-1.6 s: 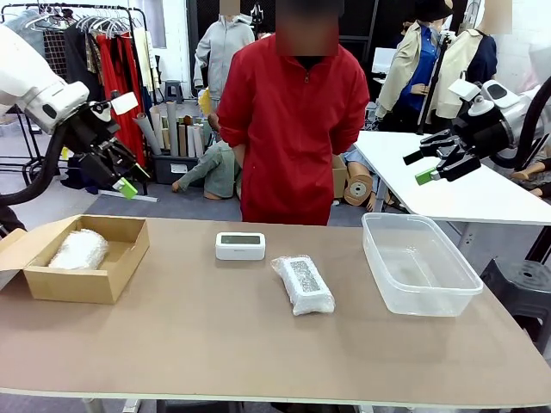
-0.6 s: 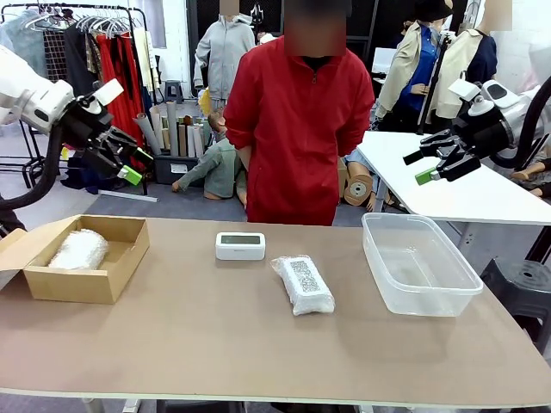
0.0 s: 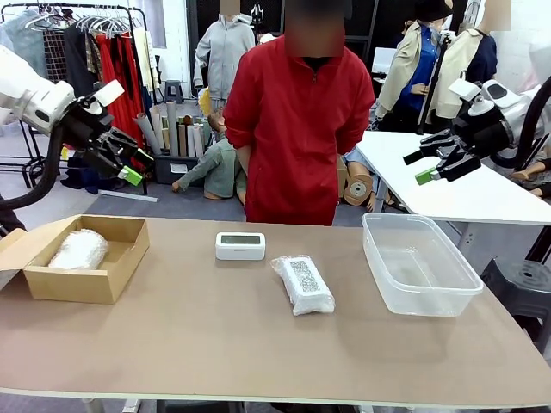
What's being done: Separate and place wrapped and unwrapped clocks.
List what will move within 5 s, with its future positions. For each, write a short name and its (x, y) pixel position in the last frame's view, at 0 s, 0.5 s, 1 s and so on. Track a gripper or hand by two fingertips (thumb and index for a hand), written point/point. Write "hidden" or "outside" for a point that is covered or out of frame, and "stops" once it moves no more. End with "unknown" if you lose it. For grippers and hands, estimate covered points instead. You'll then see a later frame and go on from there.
hand on the left: outside outside (249, 222)/(242, 227) (251, 205)/(244, 209) (250, 197)/(244, 209) (253, 201)/(245, 220) (251, 200)/(242, 220) (246, 196)/(238, 216) (242, 193)/(236, 213) (239, 191)/(233, 211) (233, 191)/(229, 211)
robot's right gripper: (406, 162)/(417, 179) (406, 162)/(417, 179) (406, 162)/(417, 179) (406, 162)/(417, 179) (406, 162)/(417, 179) (406, 162)/(417, 179) (406, 162)/(417, 179) (406, 162)/(417, 179) (392, 165)/(404, 183) (331, 182)/(335, 201) (300, 212)/(301, 235)

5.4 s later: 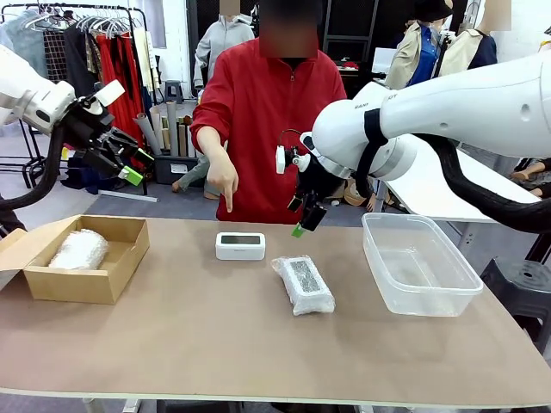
robot's right gripper: (292, 210)/(294, 234) (293, 211)/(295, 235) (289, 210)/(291, 234) (258, 209)/(257, 231) (246, 210)/(246, 231) (243, 212)/(243, 232) (246, 216)/(245, 235) (251, 223)/(251, 241) (254, 226)/(254, 244) (254, 231)/(254, 249) (251, 235)/(250, 252)

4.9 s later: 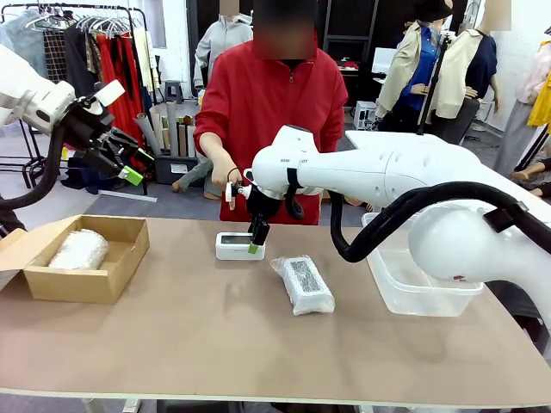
unwrapped white digital clock: (240, 246) (239, 248) (238, 247) (243, 237) (252, 221) (262, 191) (270, 164) (273, 158) (274, 154) (281, 142) (294, 122)
hand on the left: (238, 191)/(232, 210) (236, 191)/(232, 211) (235, 191)/(230, 210) (229, 199)/(224, 213) (220, 213)/(214, 219) outside outside outside outside outside outside
robot's right gripper: (252, 234)/(251, 251) (244, 239)/(244, 256) (241, 241)/(240, 255) (240, 232)/(239, 247) (254, 215)/(254, 228) (263, 186)/(263, 197) (272, 157)/(271, 169) (275, 148)/(274, 161) (275, 149)/(273, 161) (274, 149)/(273, 161) (294, 121)/(289, 133)

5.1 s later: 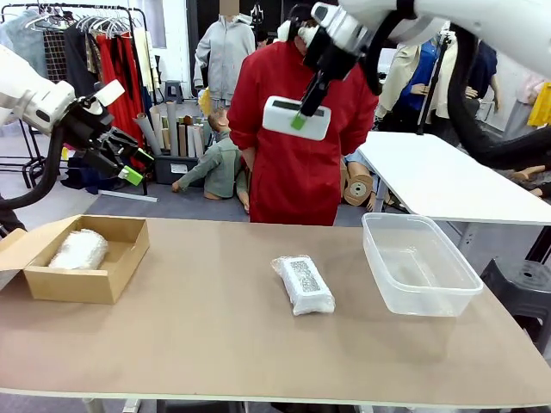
unwrapped white digital clock: (296, 118) (344, 112) (391, 107) (410, 118) (415, 127) (419, 133) (422, 138) (441, 157) (448, 191) (441, 204) (435, 216)
robot's right gripper: (302, 111)/(296, 123) (347, 85)/(334, 95) (404, 98)/(384, 104) (428, 128)/(405, 132) (426, 127)/(403, 131) (426, 127)/(403, 131) (432, 136)/(408, 139) (454, 159)/(426, 160) (461, 193)/(432, 193) (447, 214)/(419, 212) (441, 225)/(414, 223)

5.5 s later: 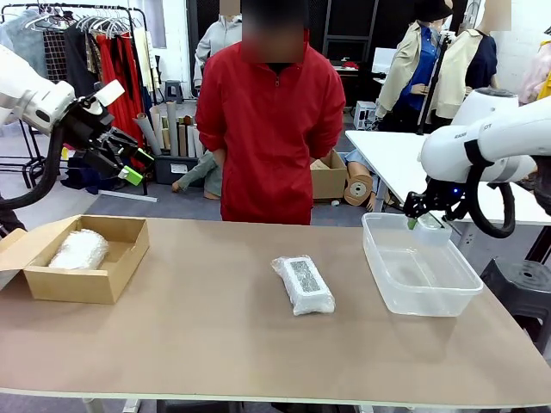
unwrapped white digital clock: (429, 229) (423, 243) (417, 257) (412, 268) stops
robot's right gripper: (440, 229)/(412, 226) (427, 247)/(400, 245) (425, 265)/(399, 262) (425, 268)/(399, 265) (430, 268)/(398, 266) (432, 267)/(399, 266) (435, 268)/(402, 268) (435, 267)/(401, 267) (436, 241)/(406, 248) (422, 226)/(406, 239) (397, 214)/(399, 227)

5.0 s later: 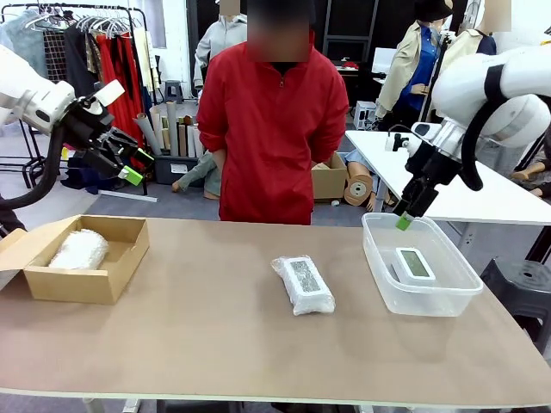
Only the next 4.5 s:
hand on the right: outside outside outside outside outside outside outside outside (314, 221)/(315, 228) (319, 225)/(326, 231)
robot's right gripper: (397, 214)/(399, 227) (391, 195)/(397, 206) (390, 198)/(396, 210) (377, 176)/(386, 189) (383, 161)/(394, 172) (390, 151)/(398, 163) stops

